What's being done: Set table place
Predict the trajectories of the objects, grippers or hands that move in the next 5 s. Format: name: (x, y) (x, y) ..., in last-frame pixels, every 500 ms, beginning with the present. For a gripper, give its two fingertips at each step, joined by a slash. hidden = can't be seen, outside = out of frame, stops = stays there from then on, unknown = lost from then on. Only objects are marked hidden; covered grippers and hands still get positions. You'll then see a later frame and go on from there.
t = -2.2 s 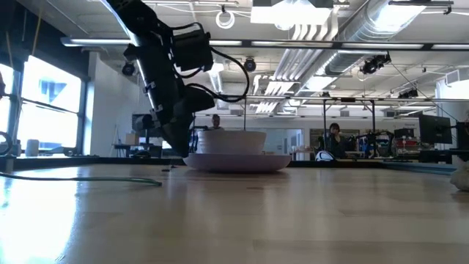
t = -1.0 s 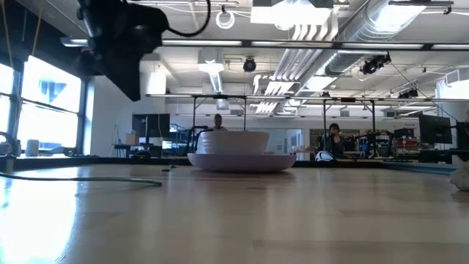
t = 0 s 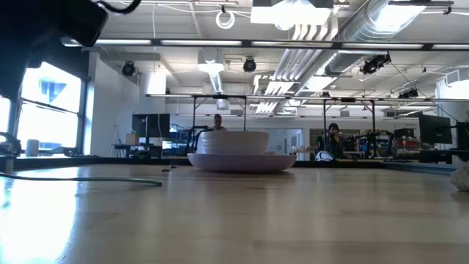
robot's left gripper: (11, 101)/(12, 99) (17, 153)/(19, 145) (8, 200)/(13, 198) (22, 178)/(22, 178) outside outside outside outside outside outside outside

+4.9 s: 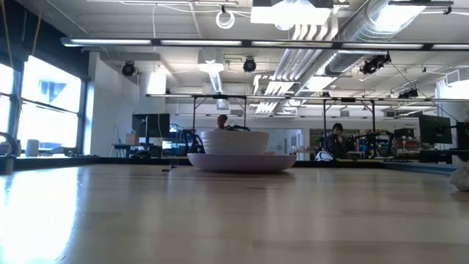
iridescent metal spoon: hidden hidden hidden hidden hidden (235, 94) (233, 99) (260, 72) (287, 53) (269, 85) (247, 111)
robot's left gripper: outside outside outside outside outside (227, 5)/outside stops
robot's right gripper: outside outside outside outside outside (250, 36)/(250, 36) (230, 69)/(230, 69) (259, 42)/(259, 42) (322, 5)/(322, 5) (279, 57)/(279, 57) (251, 94)/(251, 94)

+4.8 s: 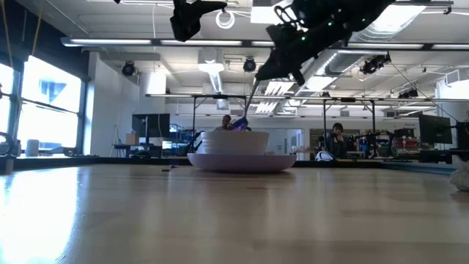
iridescent metal spoon: (247, 109) (247, 115) (247, 122) (248, 128) (245, 134) stops
robot's right gripper: (256, 77)/(256, 77) (249, 103)/(249, 103) (252, 107)/(252, 107) (253, 105)/(258, 109) (262, 82)/(267, 85) (246, 112)/(246, 112) (243, 137)/(243, 137) (241, 126)/(241, 126) (227, 134)/(227, 134) (227, 137)/(227, 137) (233, 138)/(233, 138)

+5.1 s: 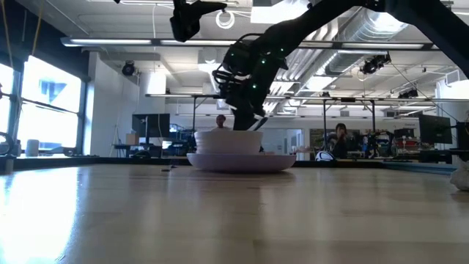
robot's left gripper: (226, 4)/outside (226, 4)/outside (226, 5)/outside (226, 4)/outside (226, 4)/outside (226, 5)/outside (226, 5)/outside (226, 5)/outside (226, 5)/outside (209, 0)/outside outside
robot's right gripper: (234, 138)/(234, 138) (246, 142)/(246, 142) (227, 119)/(227, 119) (245, 144)/(245, 144) (249, 137)/(249, 137) (223, 116)/(223, 116) (244, 145)/(244, 145) (254, 144)/(254, 144) (233, 121)/(233, 121) (207, 118)/(207, 118) (192, 118)/(192, 118)

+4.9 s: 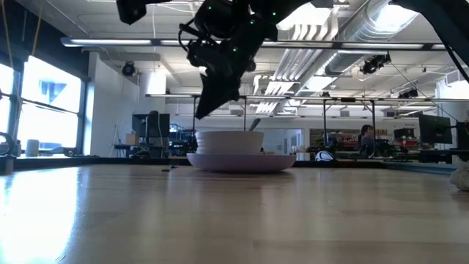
white ribbed bowl: (229, 145) (230, 145) (234, 145) (236, 145) (236, 145) (236, 145) (236, 145) (242, 145) stops
iridescent metal spoon: (246, 135) (248, 135) (249, 135) (249, 136) (249, 136) (249, 136) (247, 136) (239, 135) (236, 134) (234, 134) (232, 135)
robot's left gripper: outside (157, 2)/outside stops
robot's right gripper: (200, 119)/(200, 119) (196, 152)/(196, 152) (208, 156)/(208, 156) (219, 117)/(219, 117) (266, 123)/(267, 123) (260, 132)/(266, 132) (261, 138)/(265, 138) (262, 138)/(262, 138) (260, 136)/(260, 136) (261, 131)/(261, 131) (264, 138)/(264, 138)

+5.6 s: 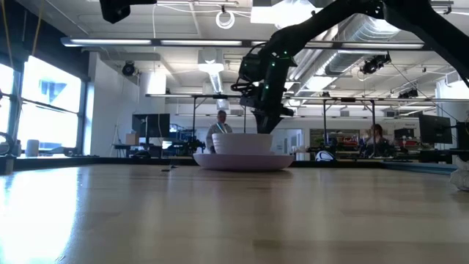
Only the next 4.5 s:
robot's left gripper: (156, 2)/outside (150, 31)/(157, 1) (152, 75)/(162, 58) (158, 109)/(159, 108) (166, 143)/(166, 143) (168, 155)/(168, 155) (175, 152)/(175, 152) (173, 156)/(173, 156) (173, 154)/(173, 154) (151, 143)/(151, 143)
robot's right gripper: (260, 137)/(263, 137) (263, 114)/(267, 115) (295, 84)/(295, 84) (335, 71)/(335, 71) (343, 52)/(343, 52) stops

